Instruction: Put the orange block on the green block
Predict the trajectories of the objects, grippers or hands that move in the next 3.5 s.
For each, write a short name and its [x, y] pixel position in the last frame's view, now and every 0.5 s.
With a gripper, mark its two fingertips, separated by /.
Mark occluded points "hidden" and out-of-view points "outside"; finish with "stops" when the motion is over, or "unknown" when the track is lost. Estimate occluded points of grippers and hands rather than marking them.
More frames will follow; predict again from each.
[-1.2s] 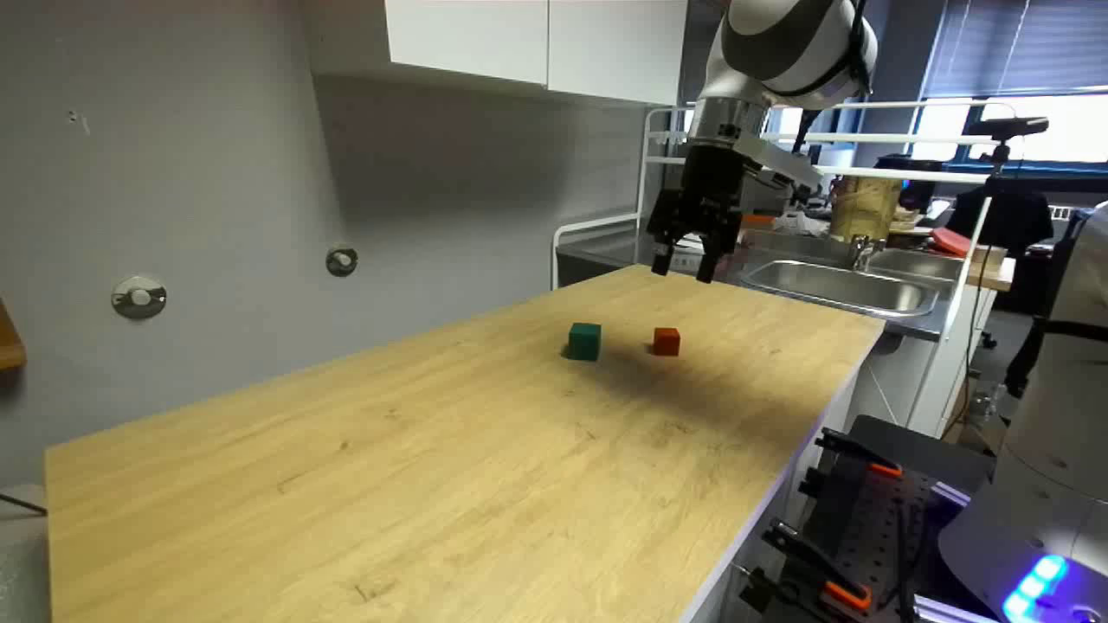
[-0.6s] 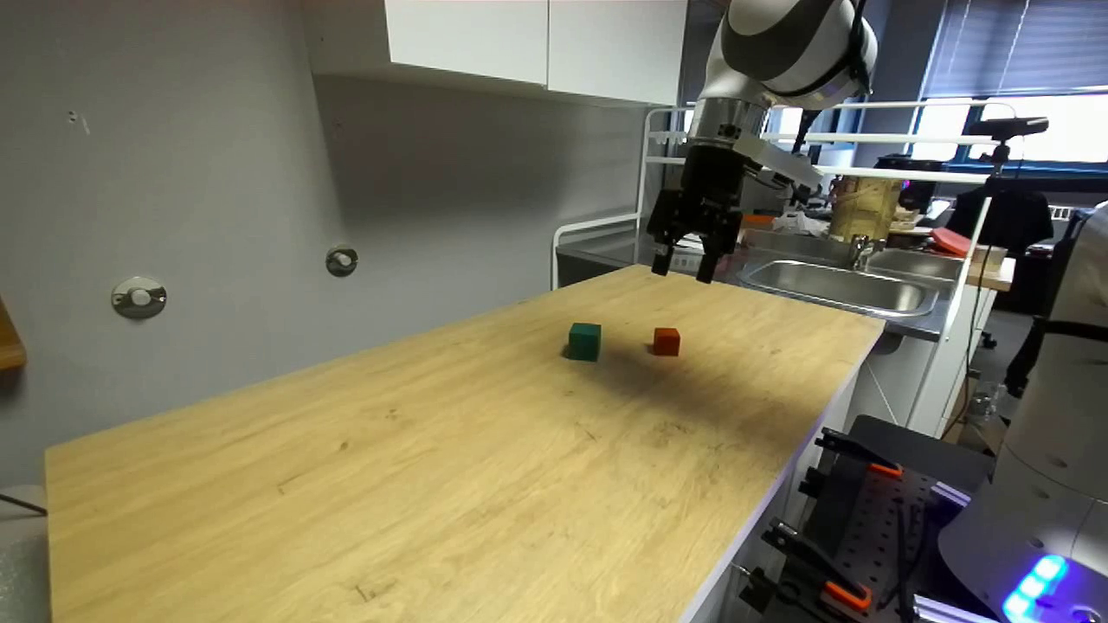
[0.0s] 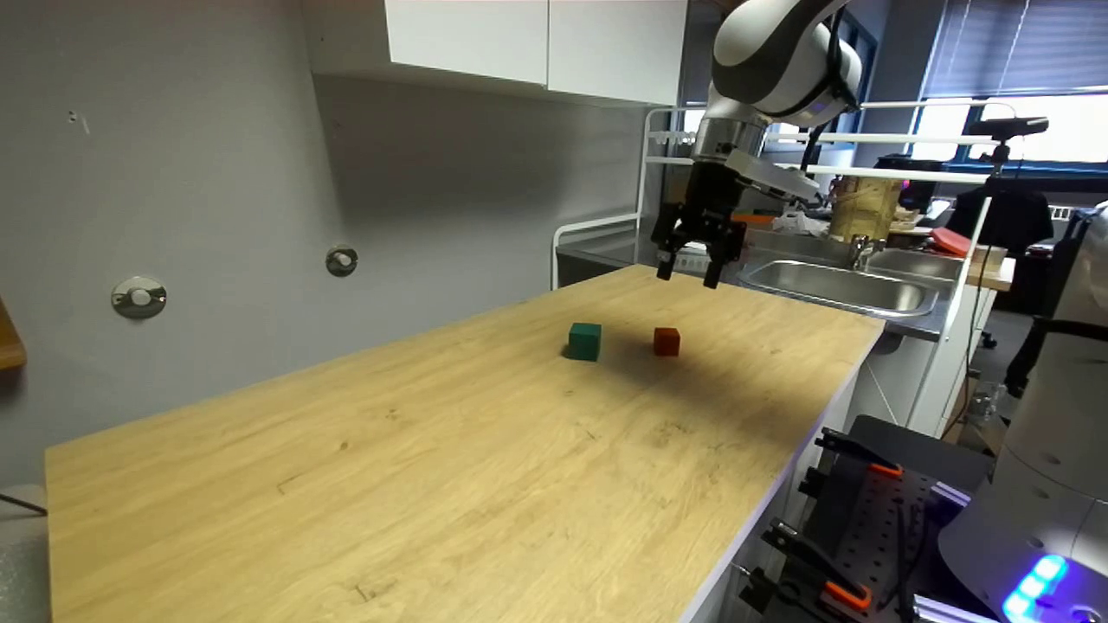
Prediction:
orange block: [667, 341] [667, 341] [667, 341] [663, 340] [646, 324] [623, 312] [607, 314] [594, 320]
gripper: [707, 286]/[664, 278] [696, 306]/[653, 299] [683, 330]/[639, 326] [675, 347]/[647, 345] [655, 330]/[634, 329] [629, 315]/[609, 315] [610, 315]/[589, 318] [599, 320]/[578, 324]

